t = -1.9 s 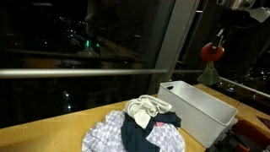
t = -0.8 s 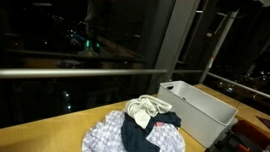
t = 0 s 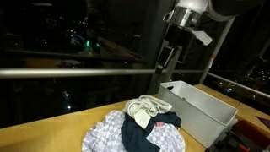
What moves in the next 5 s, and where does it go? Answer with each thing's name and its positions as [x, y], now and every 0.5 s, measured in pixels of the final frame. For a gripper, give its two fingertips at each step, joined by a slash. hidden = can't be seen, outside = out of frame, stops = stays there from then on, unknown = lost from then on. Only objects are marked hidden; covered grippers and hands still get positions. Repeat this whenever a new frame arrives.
cream towel: [146, 109] [146, 109] [146, 110] [141, 113] [137, 112] [139, 100] [168, 68] [201, 39] [231, 19] [227, 27] [220, 42]
navy garment: [146, 130] [146, 130] [146, 130] [144, 130] [141, 130] [141, 125] [164, 97] [191, 77] [217, 58] [216, 63] [213, 73]
pink and orange garment: [144, 121] [144, 121] [144, 121] [143, 122] [140, 122] [138, 121] [135, 121] [137, 122] stops
gripper: [164, 68]/[158, 73] [153, 96]/[146, 104] [155, 106]/[149, 116] [149, 116]/[143, 125] [142, 119]/[140, 122] [143, 104]/[141, 106] [170, 69]/[169, 70] [206, 40]/[205, 40] [243, 16]/[242, 16] [241, 22]/[241, 22] [229, 36]/[228, 36]

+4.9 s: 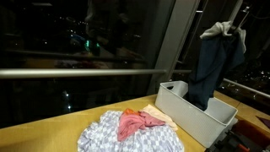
cream towel: [225, 33] [207, 67] [188, 101] [188, 101] [188, 101] hidden hidden hidden hidden hidden hidden
navy garment: [215, 68] [205, 89] [195, 110] [195, 110] [195, 110] [195, 110] [195, 110] hidden hidden hidden [195, 110]
pink and orange garment: [137, 122] [137, 122] [137, 122] [137, 122] [137, 122] [137, 122] [137, 122] [137, 123] [145, 107] [153, 90] [164, 71]
lilac checkered garment: [131, 137] [131, 137] [131, 137] [131, 137] [131, 137] [131, 137] [131, 137] [131, 137] [140, 127] [149, 116] [162, 102]
gripper: [230, 34]/[230, 35] [224, 34]/[223, 34] [197, 44]/[195, 47] [168, 79]/[164, 87] [158, 108]/[154, 123] [156, 112]/[154, 130] [153, 118]/[151, 135] [150, 128]/[148, 143] [148, 130]/[146, 137] [155, 109]/[155, 111] [180, 67]/[180, 68]

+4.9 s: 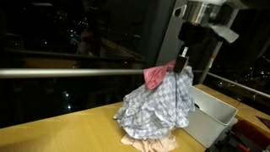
pink and orange garment: [159, 75] [193, 44] [206, 43] [209, 57] [194, 92] [192, 97] stops
lilac checkered garment: [157, 106] [192, 72] [207, 69] [211, 80] [200, 105] [199, 108] stops
gripper: [176, 73]/[176, 74] [209, 39]/[209, 40] [230, 34]/[230, 34] [228, 46]/[228, 46] [226, 49]/[226, 50] [211, 53]/[212, 55] [186, 69]/[185, 74] [165, 93]/[162, 102] [158, 114]/[154, 126] [153, 129]/[148, 142] [147, 135]/[144, 143]

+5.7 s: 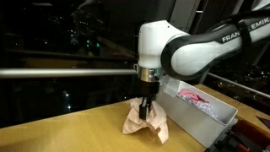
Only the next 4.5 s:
peach cloth: [146, 119] [168, 85] [197, 66] [198, 78] [199, 90] [200, 102] stops
gripper: [147, 115]/[147, 115] [171, 79]/[171, 79] [202, 60]/[202, 60] [219, 60]/[218, 61] [219, 58]/[217, 61] stops

